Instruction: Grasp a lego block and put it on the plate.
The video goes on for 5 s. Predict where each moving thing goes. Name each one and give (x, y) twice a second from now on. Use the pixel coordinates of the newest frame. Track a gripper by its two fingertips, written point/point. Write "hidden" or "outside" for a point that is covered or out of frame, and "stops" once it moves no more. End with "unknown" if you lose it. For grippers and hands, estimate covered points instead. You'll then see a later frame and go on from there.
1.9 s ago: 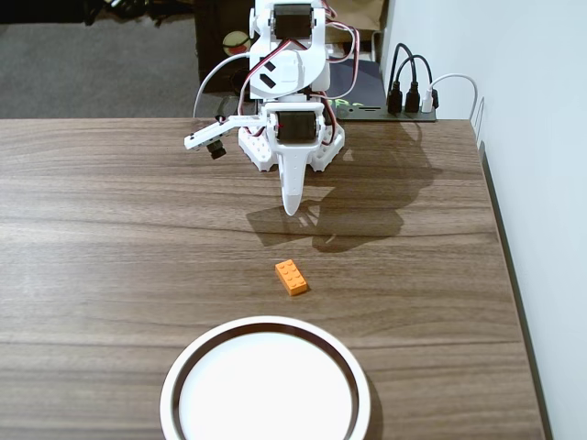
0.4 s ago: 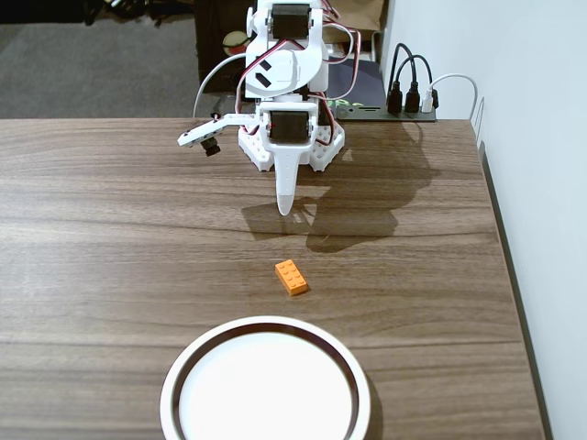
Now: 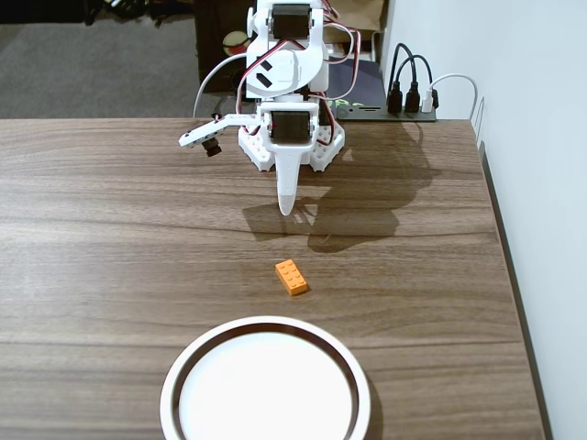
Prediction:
gripper: (286, 214)/(286, 214) (279, 220)/(279, 220) (263, 219)/(263, 219) (251, 225)/(252, 225) (256, 237)/(257, 237) (273, 243)/(298, 240) (272, 268)/(303, 263) (268, 282)/(300, 278) (272, 285)/(303, 280) (272, 285)/(285, 283) (273, 285)/(284, 283)

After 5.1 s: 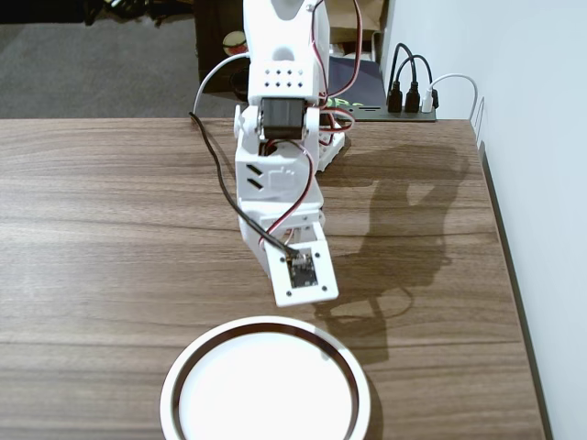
orange lego block: hidden hidden (218, 322) hidden hidden hidden hidden (278, 367) stops
gripper: (275, 282)/(286, 281) (245, 262)/(258, 263) (209, 325)/(222, 327) (250, 364)/(263, 366) (268, 368)/(280, 369) (270, 370)/(284, 371) (271, 366)/(298, 368) (264, 300)/(282, 302) (276, 249)/(277, 250) (281, 233)/(281, 233) (286, 225)/(286, 226)

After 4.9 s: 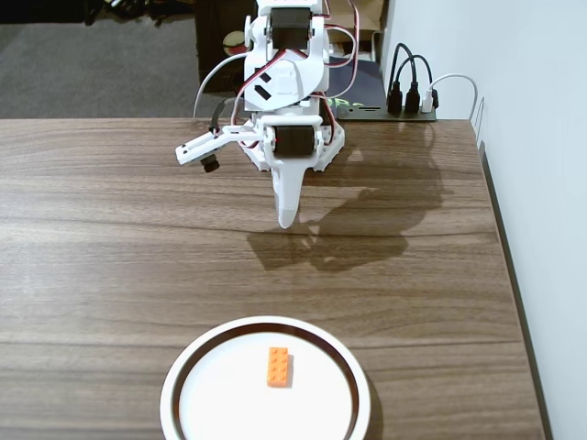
gripper: (285, 228)/(286, 228) (287, 219)/(287, 219) (287, 214)/(287, 214) stops

